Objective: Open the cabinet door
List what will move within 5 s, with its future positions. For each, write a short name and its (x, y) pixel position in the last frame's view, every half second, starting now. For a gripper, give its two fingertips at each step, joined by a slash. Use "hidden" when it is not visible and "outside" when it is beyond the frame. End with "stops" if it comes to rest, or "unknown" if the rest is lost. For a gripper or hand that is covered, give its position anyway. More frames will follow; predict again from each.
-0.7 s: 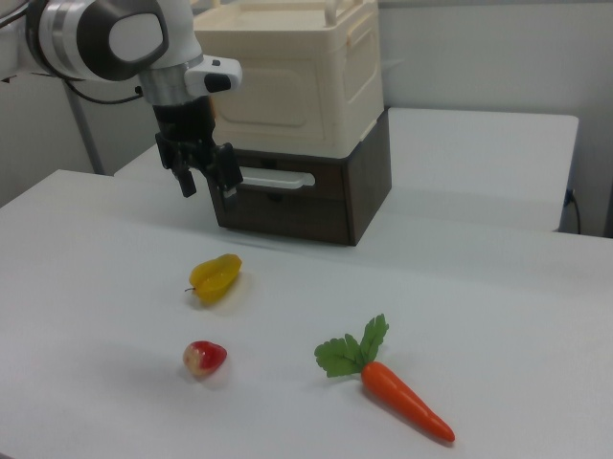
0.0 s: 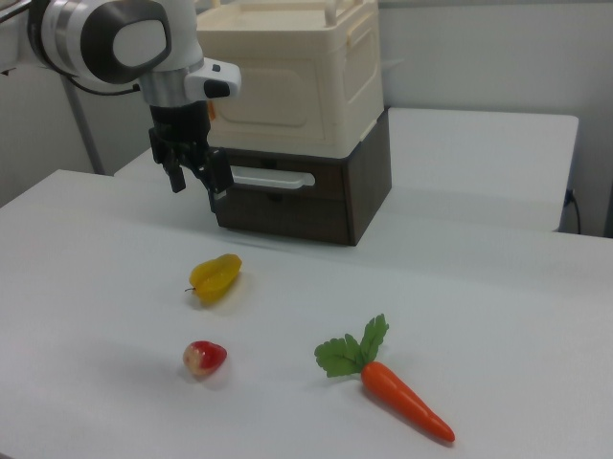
cream cabinet door with orange handle: (260, 98) (260, 98) (260, 98) (260, 98) (260, 98) (260, 98) (260, 98) (260, 98) (258, 101) (253, 111) (265, 119)
gripper: (219, 207)/(183, 190) (231, 198)/(192, 182) (234, 140)/(195, 126) (212, 106)/(176, 96) (204, 93)/(177, 87) (210, 89)/(189, 84) (210, 89)/(194, 86) (208, 88)/(202, 87) (201, 92)/(195, 91) (191, 119)/(181, 116) (198, 164)/(166, 151)

